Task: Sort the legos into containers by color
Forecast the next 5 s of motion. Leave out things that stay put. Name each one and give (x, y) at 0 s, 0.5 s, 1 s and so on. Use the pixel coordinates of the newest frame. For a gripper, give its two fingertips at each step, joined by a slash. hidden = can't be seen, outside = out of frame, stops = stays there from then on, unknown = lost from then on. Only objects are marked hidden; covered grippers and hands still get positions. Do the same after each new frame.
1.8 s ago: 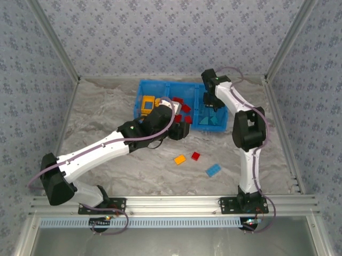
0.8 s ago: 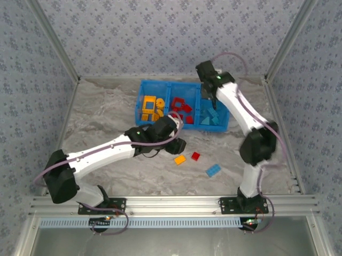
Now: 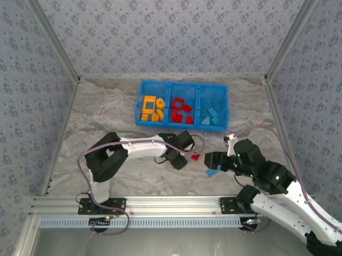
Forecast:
robot's left gripper: (175, 157)/(181, 164) (172, 149)/(176, 152) (146, 114)/(151, 114) (145, 118)/(151, 117) (142, 108)/(153, 107) (172, 150)/(182, 158) (178, 160)/(187, 170) (178, 154)/(189, 163) (176, 129)/(189, 135) (177, 132)/(190, 137) (197, 131)/(210, 139)
robot's right gripper: (204, 157)/(215, 157) (197, 156)/(208, 155) (167, 139)/(179, 136) (160, 137)/(173, 133) (172, 135)/(185, 133) (211, 163)/(223, 170) (210, 166)/(218, 173) (212, 158)/(216, 161) (213, 107)/(217, 108) (208, 101)/(212, 102) (205, 102)/(214, 104)

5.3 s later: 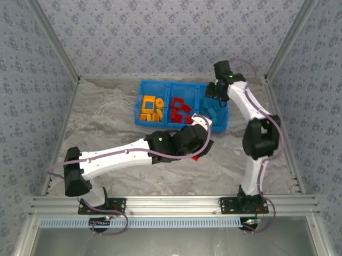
red square lego brick: (196, 156) hidden hidden hidden hidden hidden hidden (186, 113) stops
robot's left gripper: (195, 132)/(208, 140) (191, 151)/(202, 158) (192, 154)/(198, 157) (187, 144)/(192, 146) (176, 107)/(181, 107) (182, 110)/(188, 110) (180, 111)/(189, 111) (135, 106)/(154, 102) (97, 135)/(116, 126) (86, 139)/(106, 133) (95, 127)/(113, 125)
robot's right gripper: (209, 95)/(218, 97) (226, 139)/(238, 143) (226, 157)/(237, 161) (220, 151)/(231, 154) (187, 133)/(199, 131) (187, 130)/(201, 128) (188, 132)/(202, 131) (206, 124)/(220, 125) (227, 132)/(249, 136) (237, 131)/(257, 136) (232, 124)/(251, 127)

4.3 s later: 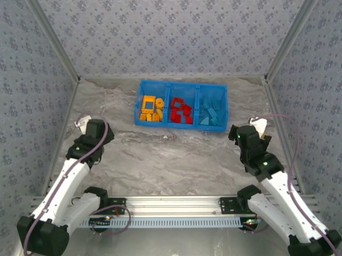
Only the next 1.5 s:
robot's left gripper: (85, 140)/(104, 130) (92, 133)/(110, 129) (94, 127)/(112, 124) (94, 125)/(112, 122)
robot's right gripper: (238, 127)/(260, 134) (233, 125)/(252, 129) (232, 123)/(250, 126) (233, 122)/(251, 125)

